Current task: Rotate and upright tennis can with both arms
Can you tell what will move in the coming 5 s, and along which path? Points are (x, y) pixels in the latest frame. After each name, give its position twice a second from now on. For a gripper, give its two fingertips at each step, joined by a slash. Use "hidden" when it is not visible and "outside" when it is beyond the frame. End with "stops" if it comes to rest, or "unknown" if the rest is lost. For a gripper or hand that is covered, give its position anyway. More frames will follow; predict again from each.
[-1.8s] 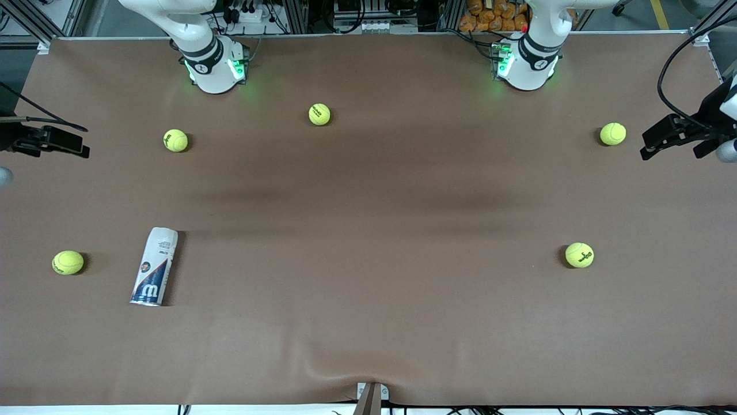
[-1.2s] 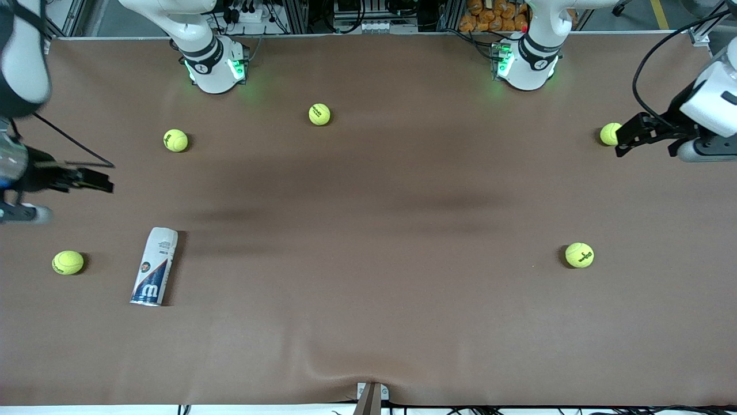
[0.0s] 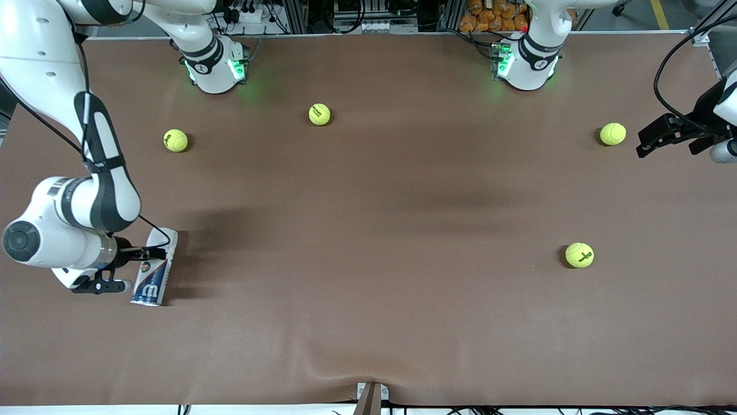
white and blue tennis ball can: (154, 266) (154, 266) (154, 266) (154, 266) (154, 266) (154, 266) (154, 266) (150, 273) (166, 277) (229, 269) (332, 237)
robot's right gripper: (130, 256)/(162, 256) (140, 265)/(171, 262) (143, 264)/(173, 260) (145, 264)/(174, 260) (144, 264)/(174, 260) (144, 264)/(173, 260) (147, 265)/(172, 260) (139, 272)/(167, 266) (155, 277)/(176, 270) (209, 275)/(229, 263) (319, 240)/(333, 223)

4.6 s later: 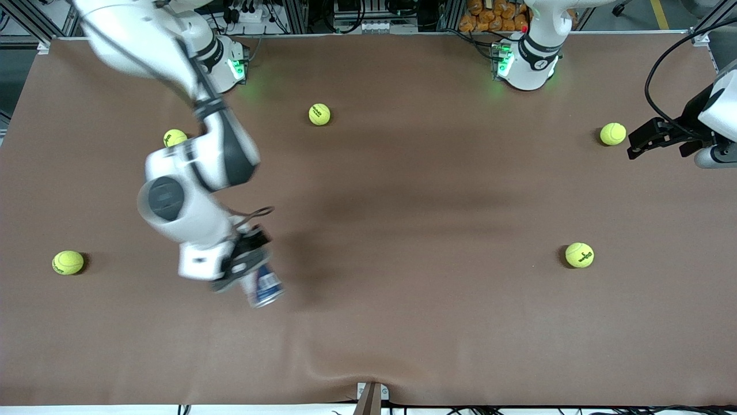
white and blue tennis ball can: (251, 265) (356, 229) (367, 234) (389, 221) stops
robot's left gripper: (631, 156)/(679, 153) (631, 156)/(679, 153) (629, 158)/(676, 155) (625, 161)/(672, 158) (613, 171)/(657, 169) (570, 180)/(606, 180) (536, 202)/(562, 202) (501, 217)/(519, 219) (465, 224)/(480, 229) (443, 226)/(456, 231) (433, 228)/(442, 233)
robot's right gripper: (239, 267)/(259, 253) (339, 232)/(350, 214) (364, 248)/(366, 230) (387, 234)/(387, 218) (389, 239)/(388, 214) (392, 229)/(391, 201) (373, 226)/(384, 196) (279, 244)/(307, 215) (135, 223)/(174, 203) (44, 159)/(90, 149) (9, 117)/(56, 120)

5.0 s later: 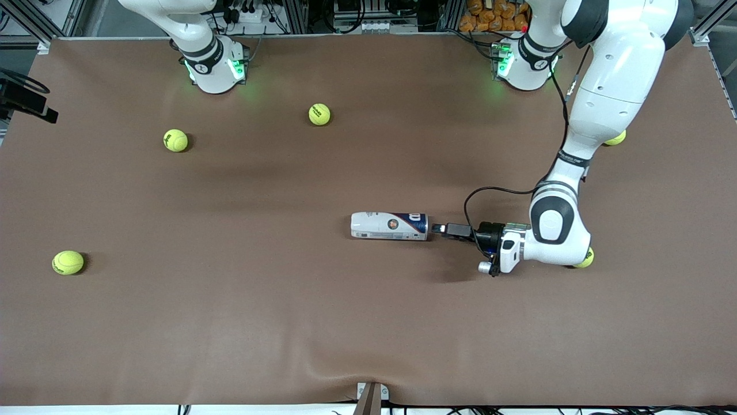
white and blue tennis ball can: (389, 226) (389, 226) (389, 226) (389, 226) (389, 224) (390, 221) (391, 217) (384, 209) stops
robot's left gripper: (432, 228)/(441, 233) (421, 226)/(430, 230) (413, 226)/(421, 230) (412, 227)/(416, 229) (411, 228)/(411, 228) (399, 222)/(400, 222) (386, 214)/(388, 214) (383, 207)/(384, 207) (374, 198)/(375, 198) stops

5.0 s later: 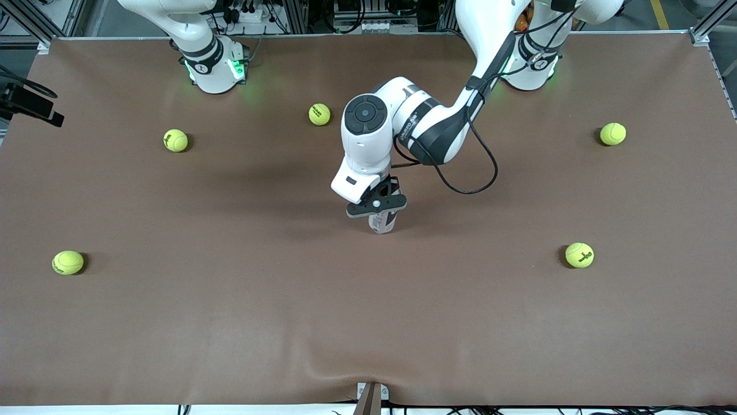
robot's left gripper: (370, 201)/(372, 200) (361, 203)/(378, 200) (355, 203)/(376, 200) (359, 194)/(397, 187) (425, 211)/(467, 204) (506, 222)/(552, 218) (596, 208)/(647, 207) (618, 177)/(671, 176) (614, 149)/(664, 148) (624, 151)/(674, 149) (641, 152)/(692, 151)
robot's right gripper: (14, 115)/(61, 122) (9, 114)/(56, 121) (7, 116)/(56, 123) (7, 118)/(56, 122) (8, 120)/(58, 121) (3, 115)/(52, 116) outside/(41, 119) (9, 119)/(57, 120) stops

